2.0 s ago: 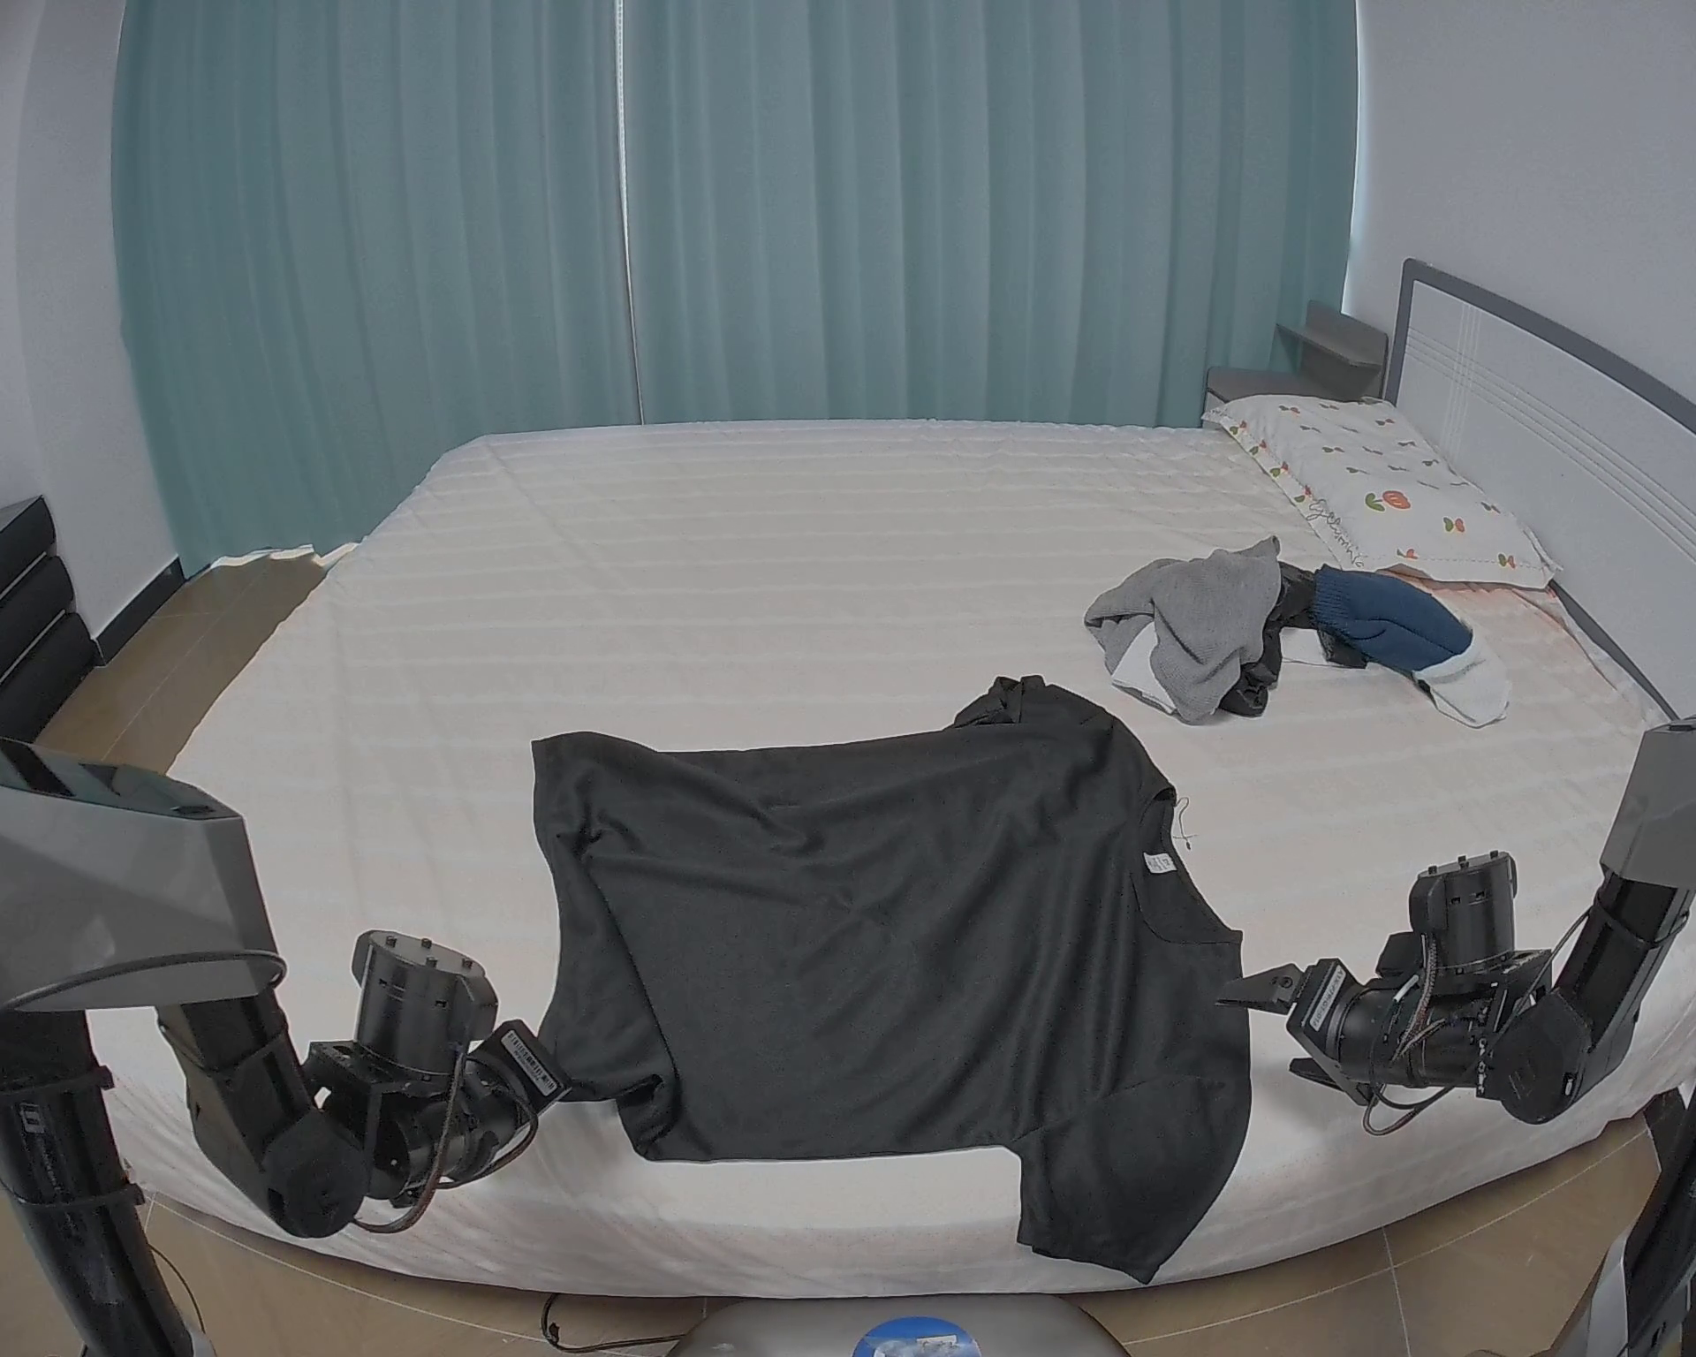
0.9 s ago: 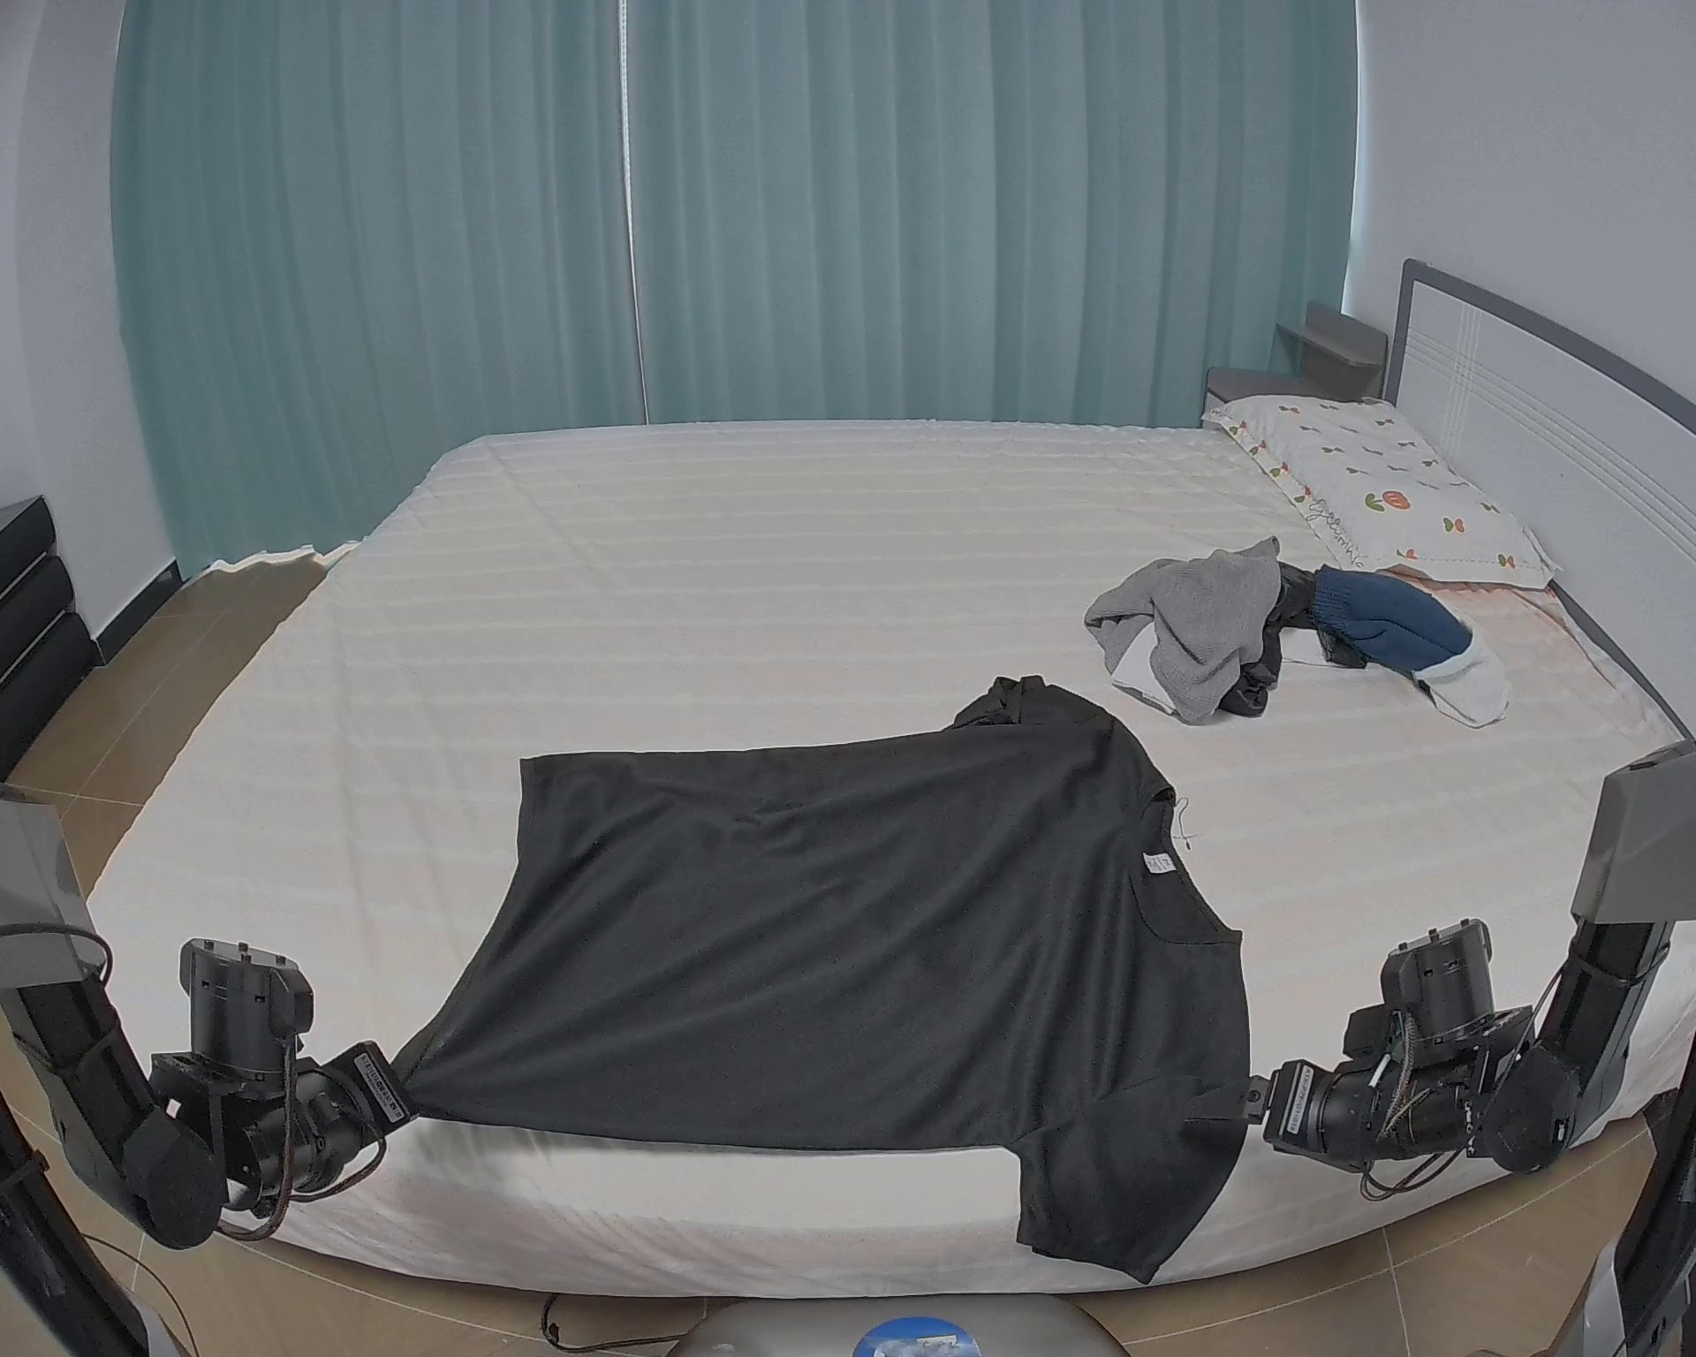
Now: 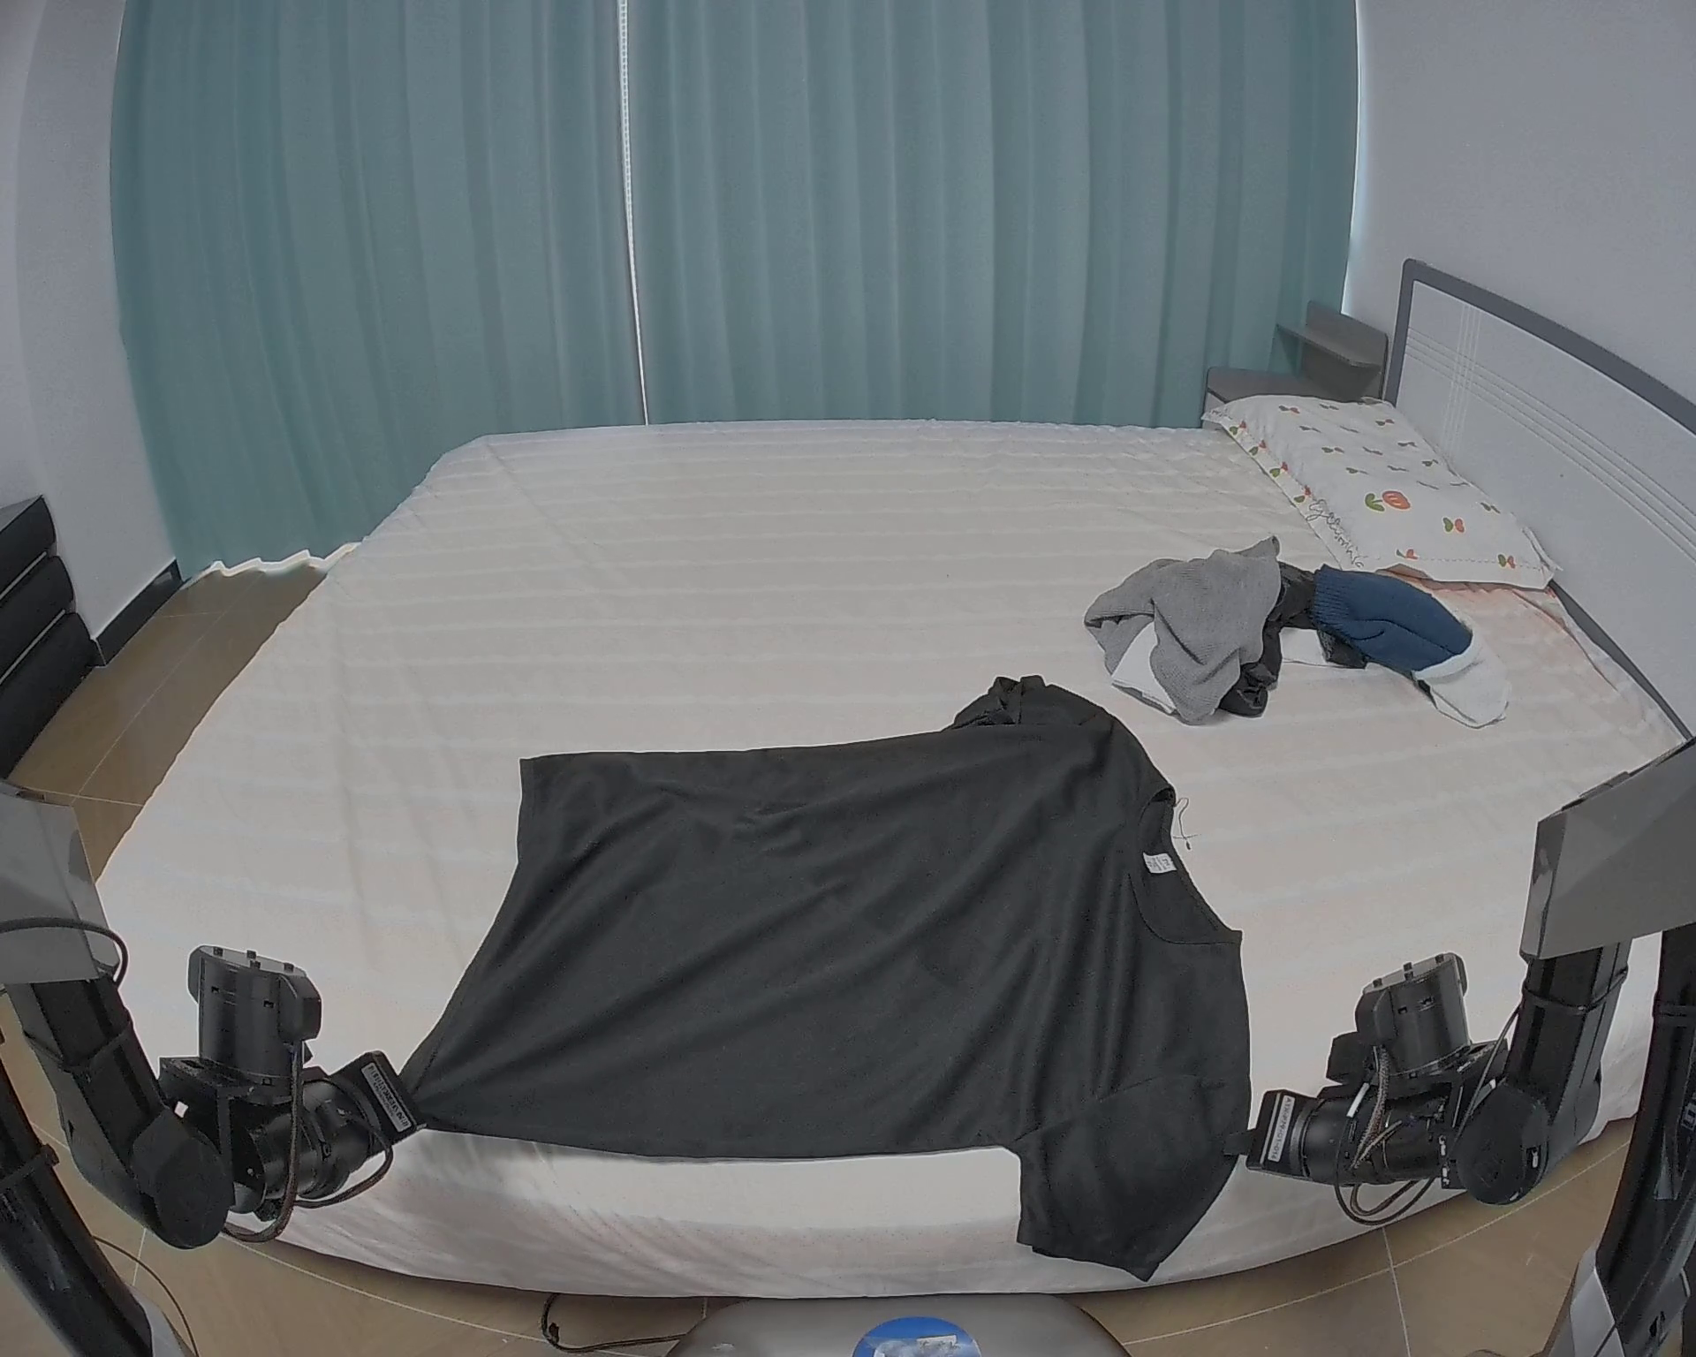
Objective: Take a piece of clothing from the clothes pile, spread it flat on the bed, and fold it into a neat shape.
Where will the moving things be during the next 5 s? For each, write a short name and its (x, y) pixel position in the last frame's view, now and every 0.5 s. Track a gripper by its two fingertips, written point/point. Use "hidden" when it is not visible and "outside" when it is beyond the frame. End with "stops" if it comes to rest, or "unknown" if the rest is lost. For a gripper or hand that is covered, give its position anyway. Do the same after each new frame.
black T-shirt: (874, 962) (874, 965) (874, 967) (876, 967) (878, 973) (879, 982) (877, 989) (877, 990) (884, 992) (911, 1002) (919, 1037)
robot's left gripper: (394, 1108)/(399, 1105) (399, 1117)/(405, 1114) (407, 1122)/(413, 1119) (408, 1127)/(413, 1124) (410, 1145)/(415, 1143) (404, 1180)/(410, 1178) (398, 1194)/(423, 1186) (357, 1164)/(458, 1126) (356, 1149)/(455, 1107) (361, 1141)/(457, 1093) (380, 1121)/(471, 1063)
robot's right gripper: (1235, 1135)/(1240, 1136) (1233, 1120)/(1255, 1126) (1172, 1077)/(1250, 1104) (1216, 1114)/(1221, 1115) (1258, 1135)/(1263, 1136) (1274, 1166)/(1279, 1167) (1261, 1167)/(1282, 1167) (1242, 1099)/(1326, 1106) (1264, 1062)/(1346, 1074) (1268, 1033)/(1346, 1055) (1265, 1029)/(1343, 1050)

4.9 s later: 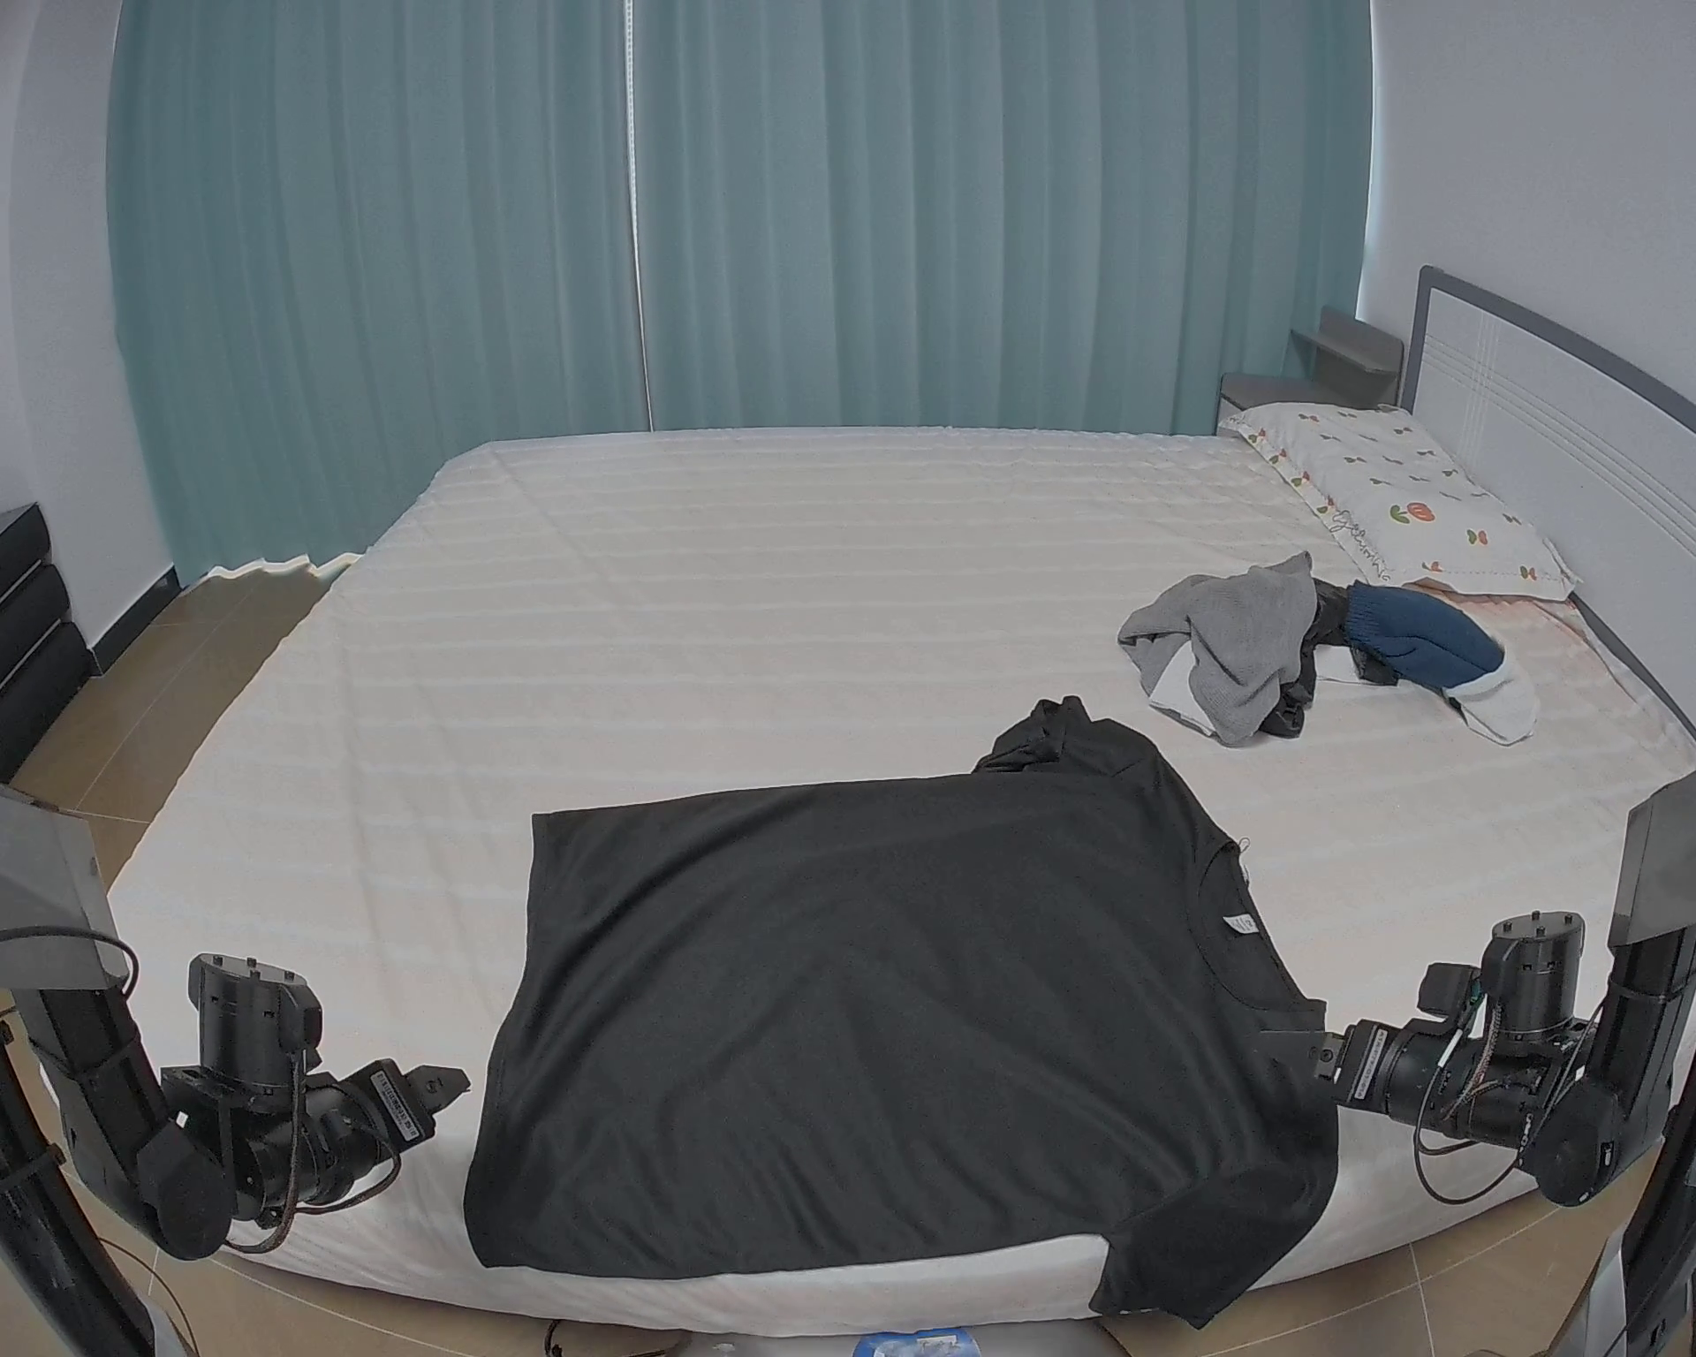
robot's left gripper: (370, 1130)/(464, 1078) (412, 1032)/(499, 964) (491, 912)/(567, 836) (520, 861)/(587, 789) (516, 862)/(580, 793) (528, 814)/(532, 809) (509, 788)/(513, 783) (511, 791)/(515, 787) stops
robot's right gripper: (1265, 1028)/(1344, 1050) (1264, 1030)/(1342, 1051) (1261, 1034)/(1339, 1054) (1247, 1041)/(1325, 1063) (1241, 1036)/(1319, 1059) (1236, 997)/(1312, 1025) (1214, 851)/(1289, 891) (1158, 727)/(1231, 768) (1127, 735)/(1196, 772) (1133, 746)/(1199, 785) (1160, 764)/(1163, 766)

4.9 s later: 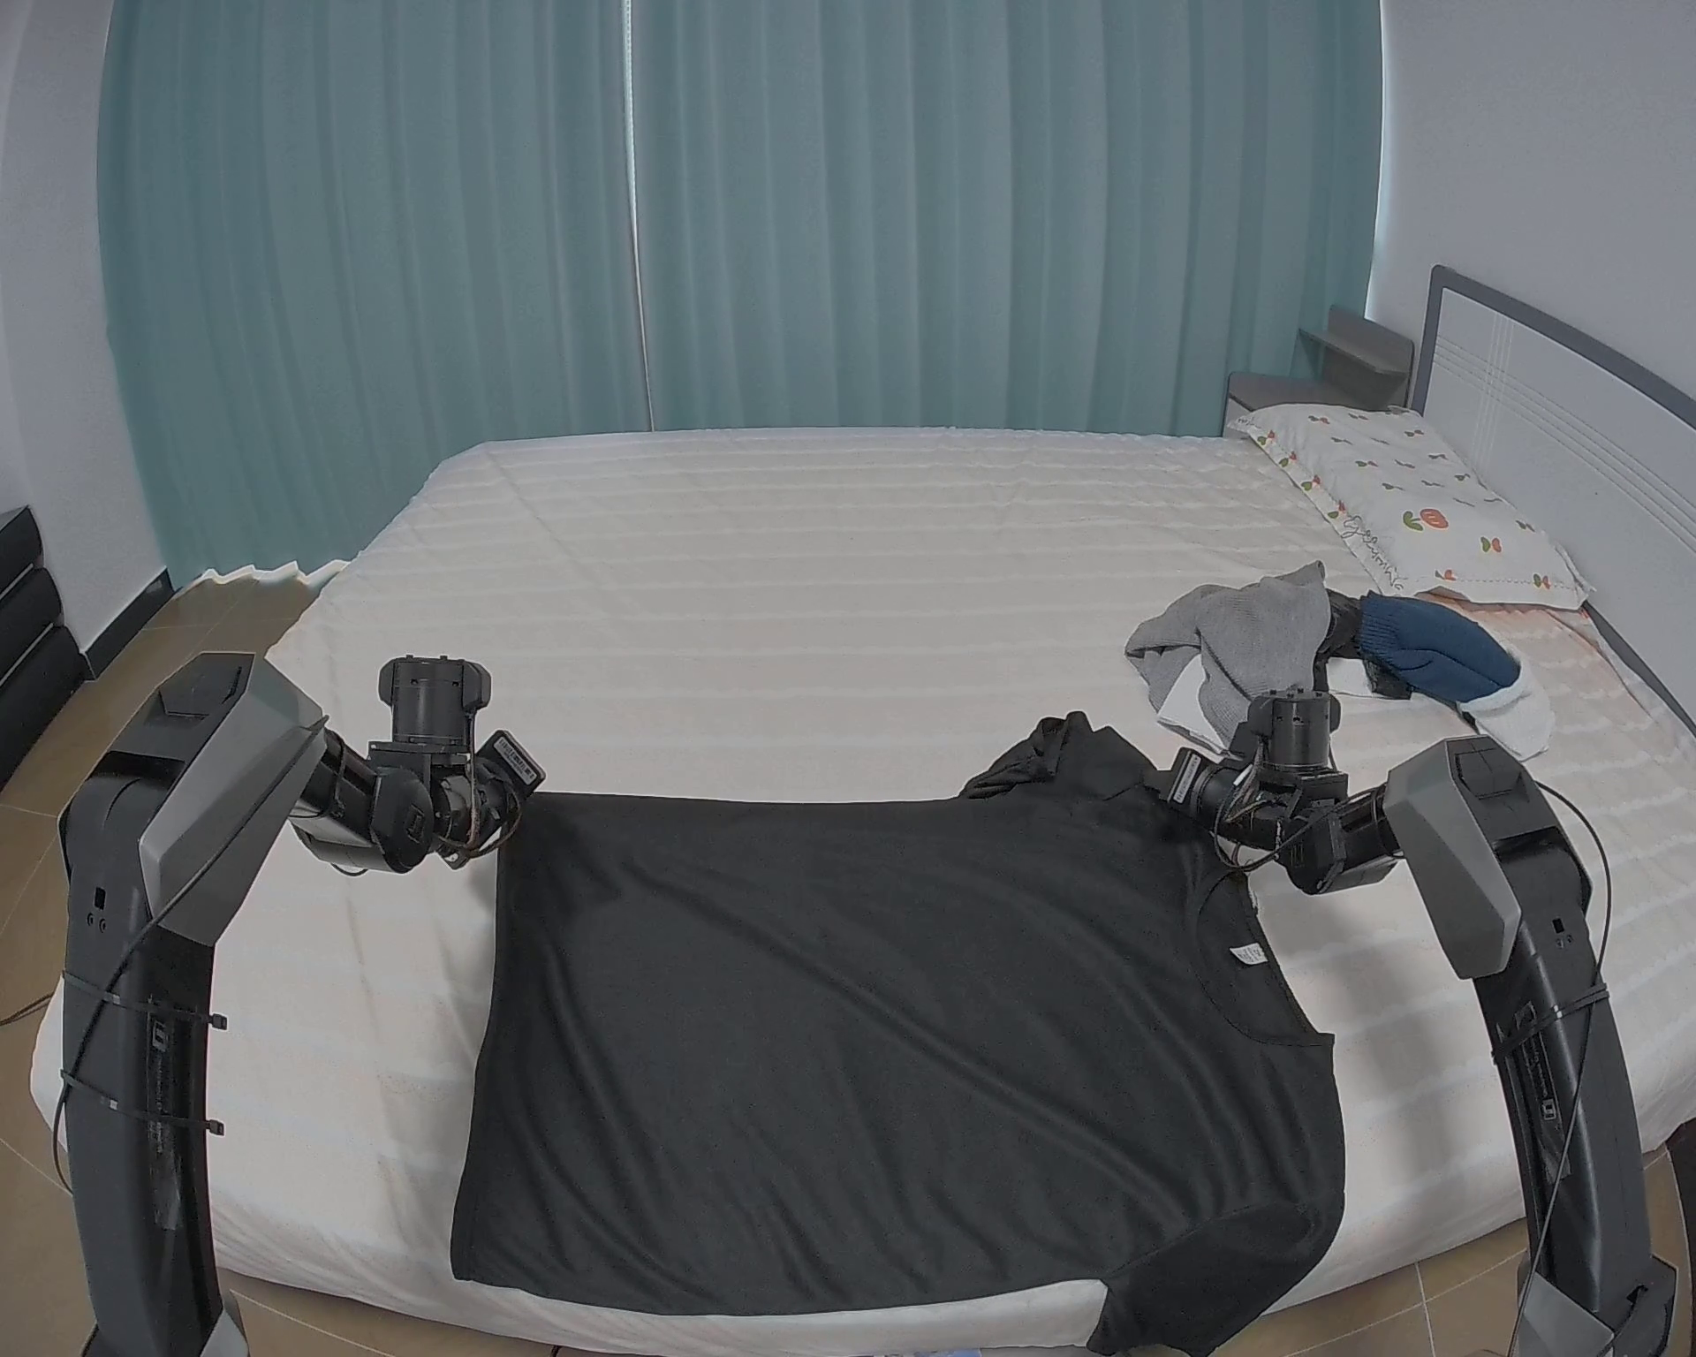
black T-shirt: (906, 1055) (909, 1042) (914, 1002) (912, 1016) (912, 1031) (912, 1031) (912, 1031) (909, 970) stops
robot's left gripper: (508, 799)/(512, 794) (505, 790)/(510, 786) (507, 762)/(511, 758) (520, 790)/(538, 771) (491, 841)/(562, 770) (466, 873)/(541, 792) (455, 1037)/(528, 945) (450, 1154)/(523, 1067) (468, 1153)/(548, 1074) (512, 1140)/(522, 1132) (491, 1169)/(496, 1165)
robot's right gripper: (1158, 768)/(1164, 772) (1182, 702)/(1185, 705) (1213, 649)/(1216, 652) (1189, 700)/(1205, 712) (1177, 680)/(1240, 727) (1212, 745)/(1277, 800) (1250, 890)/(1316, 954) (1284, 979)/(1347, 1044) stops

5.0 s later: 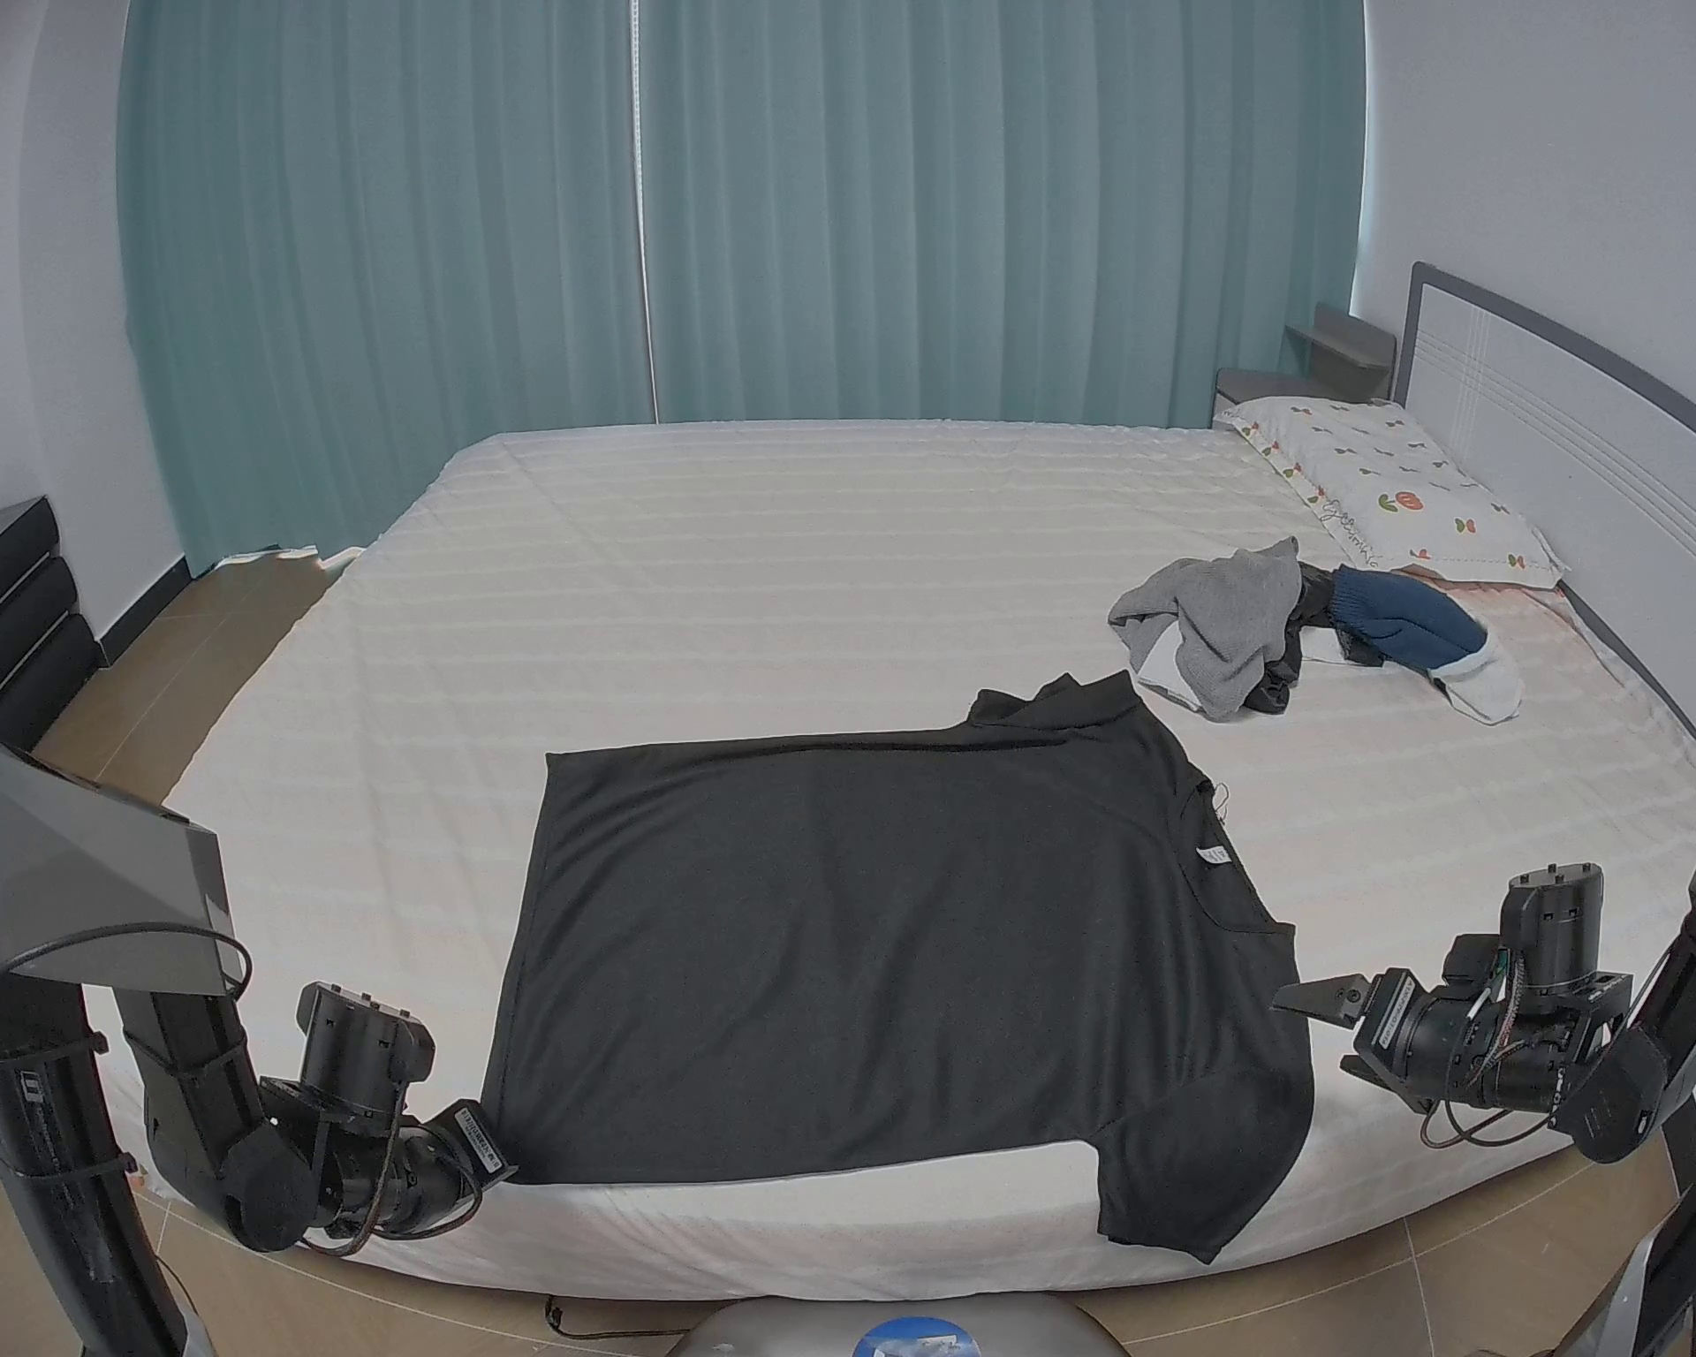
robot's left gripper: (491, 1169)/(496, 1165) (476, 1175)/(481, 1171) (473, 1199)/(551, 1148) (480, 1166)/(572, 1132) (485, 1158)/(579, 1135) (517, 1150)/(534, 1146) (489, 1147)/(494, 1146) (478, 1133)/(483, 1130) stops
robot's right gripper: (1285, 987)/(1348, 1050) (1283, 999)/(1348, 1059) (1279, 1001)/(1344, 1061) (1280, 995)/(1344, 1056) (1282, 992)/(1345, 1052) (1282, 991)/(1346, 1052) (1274, 1014)/(1341, 1070) (1265, 1040)/(1335, 1090) (1260, 1016)/(1326, 1066) (1284, 994)/(1287, 997) (1269, 941)/(1287, 957)

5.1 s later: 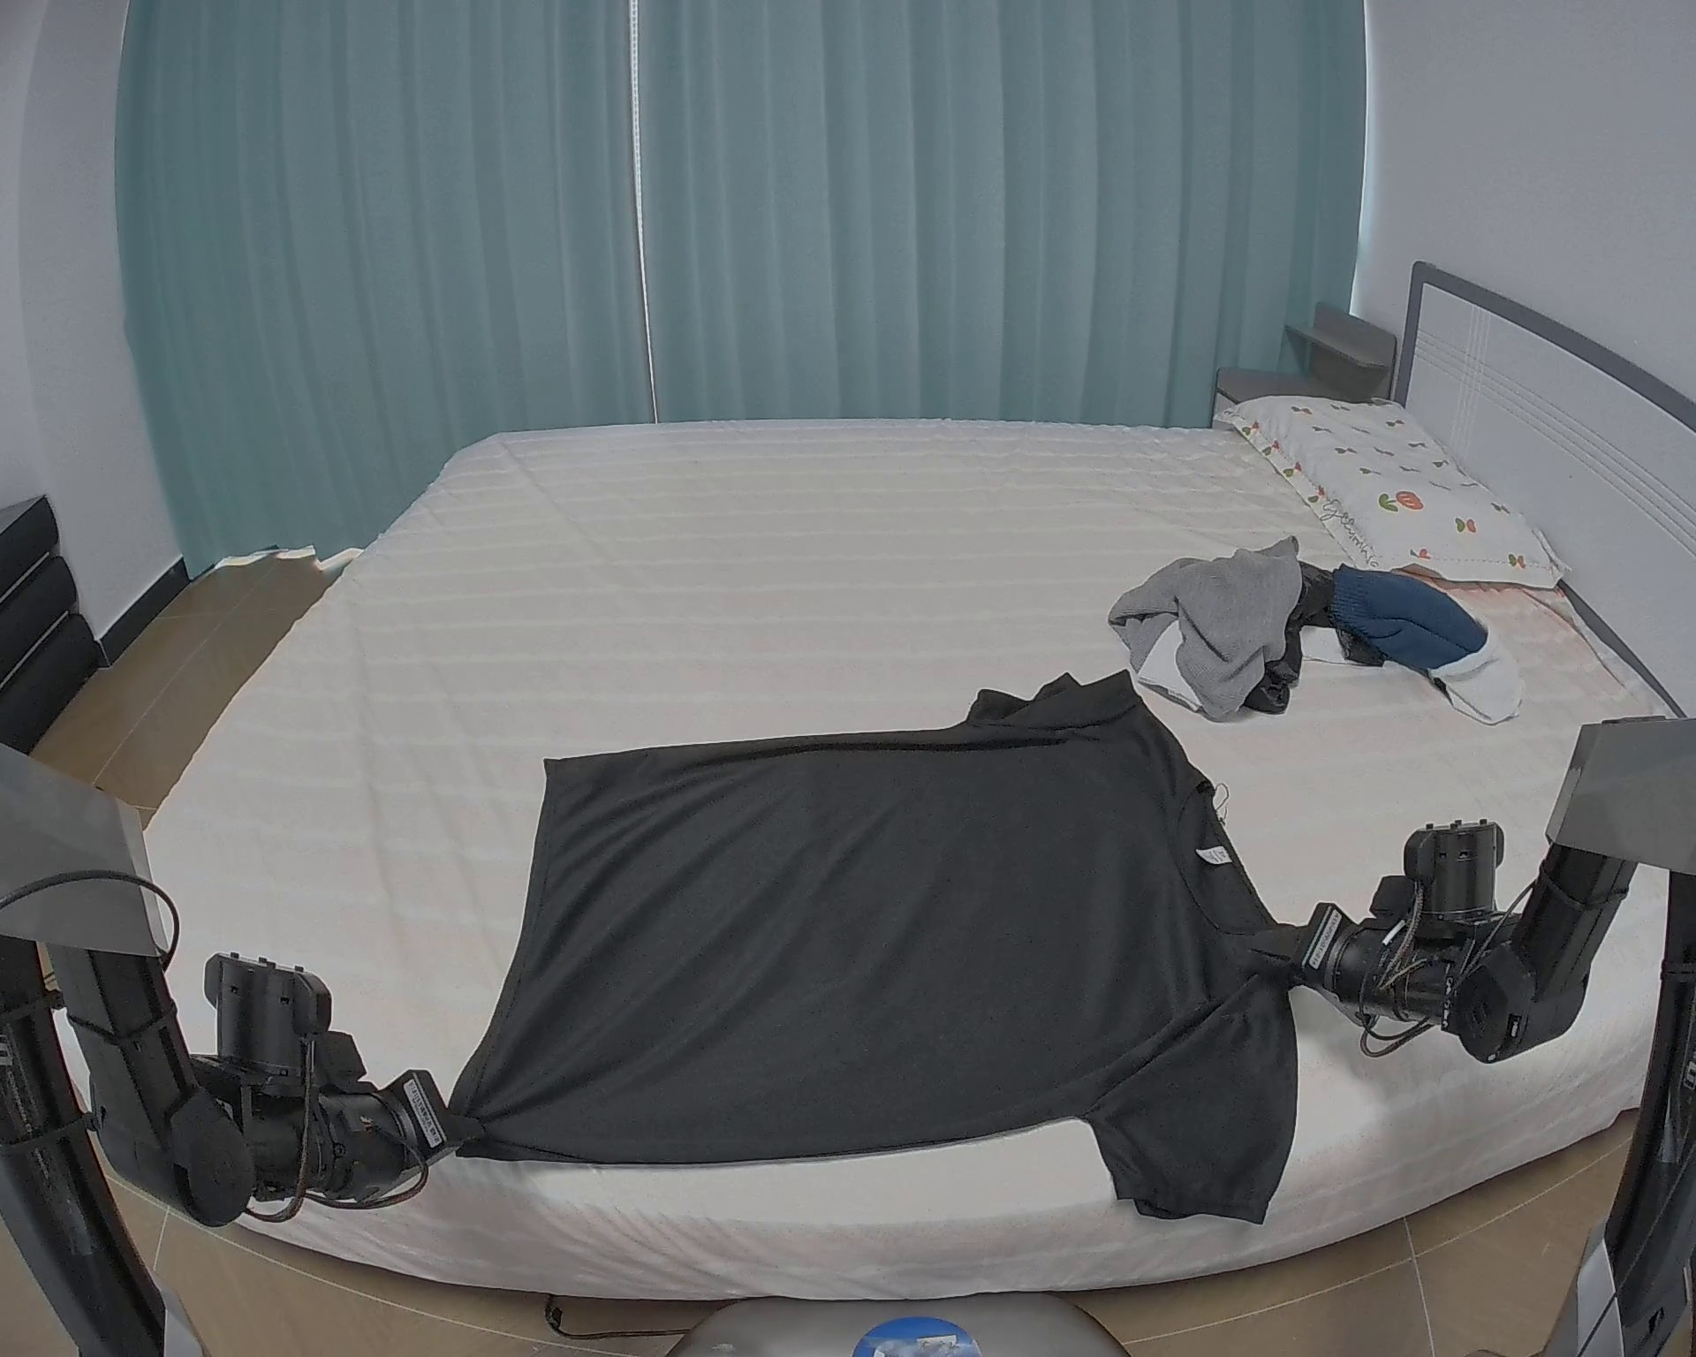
black T-shirt: (896, 944) (896, 944) (896, 944) (896, 944) (896, 950) (900, 974) (905, 1002) (911, 1031) (912, 1054) (913, 1053) (920, 1008)
robot's left gripper: (474, 1133)/(479, 1130) (475, 1135)/(480, 1132) (474, 1135)/(479, 1132) (475, 1136)/(480, 1133) (464, 1134)/(469, 1131) (432, 1142)/(438, 1140) (434, 1170)/(440, 1168) (413, 1222)/(420, 1223) (396, 1248)/(403, 1249) (396, 1237)/(403, 1238) (399, 1134)/(406, 1133)
robot's right gripper: (1252, 925)/(1296, 963) (1248, 995)/(1314, 1028) (1240, 1089)/(1310, 1091) (1223, 1068)/(1274, 1072) (1287, 1091)/(1291, 1091) (1313, 1111)/(1316, 1111) (1345, 1178)/(1349, 1177) (1370, 1187)/(1374, 1187) (1381, 1203)/(1385, 1202) (1388, 1189)/(1392, 1187) (1388, 1078)/(1392, 1077)

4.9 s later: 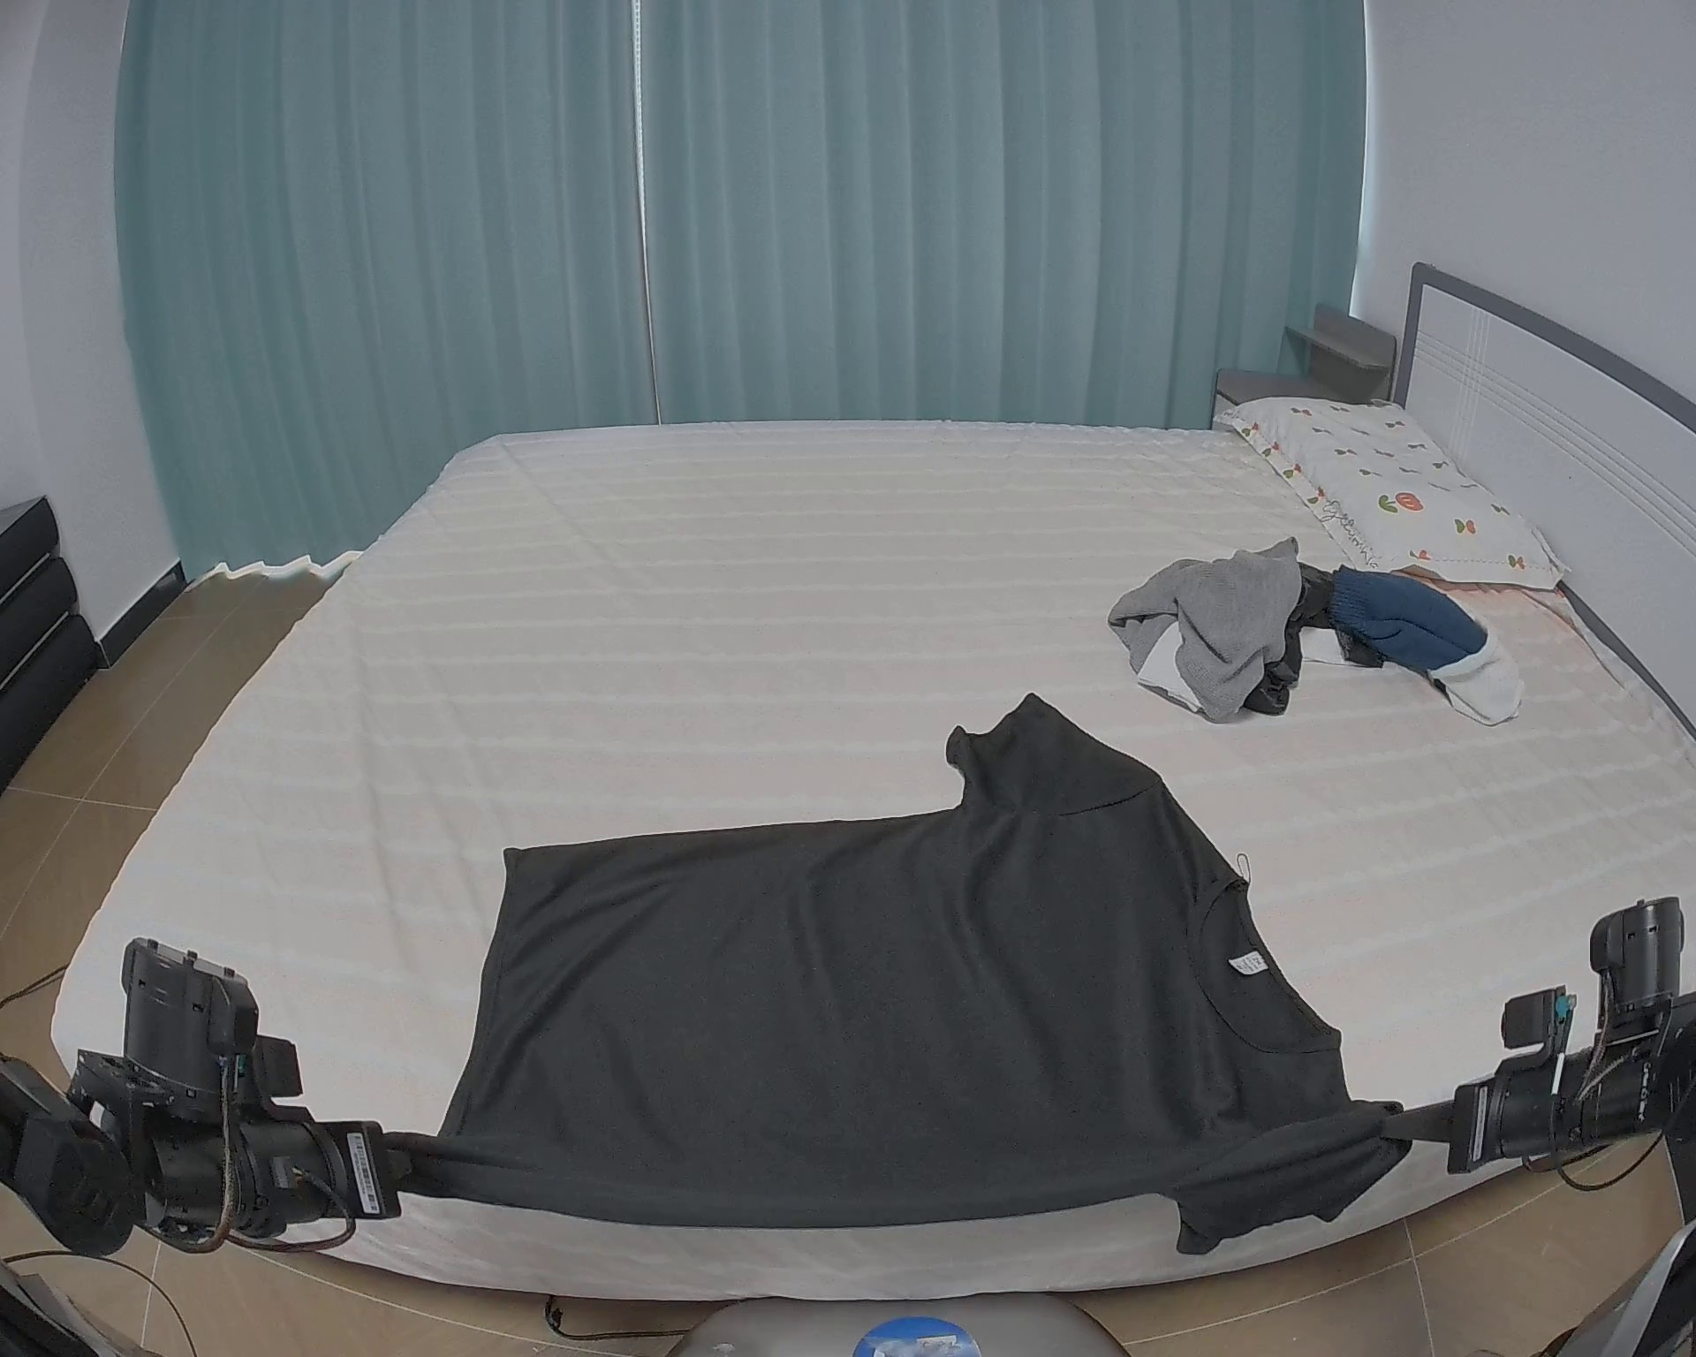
black T-shirt: (920, 1015) (920, 978) stops
robot's left gripper: (398, 1154)/(404, 1154) (411, 1087)/(417, 1086) (430, 1048)/(437, 1046) (427, 1042)/(433, 1040) (453, 1028)/(459, 1027) (480, 1005)/(488, 1003) (437, 1011)/(540, 974) (433, 1050)/(523, 984) (452, 1085)/(528, 1000) (456, 1099)/(531, 1014) (457, 1102)/(533, 1017)
robot's right gripper: (1390, 1102)/(1394, 1101) (1376, 1016)/(1380, 1015) (1338, 976)/(1342, 976) (1324, 967)/(1328, 967) (1306, 949)/(1310, 950) (1279, 944)/(1282, 944) (1237, 917)/(1309, 950) (1223, 969)/(1290, 1046) (1189, 1005)/(1260, 1085) (1221, 991)/(1289, 1067) (1235, 988)/(1309, 1053)

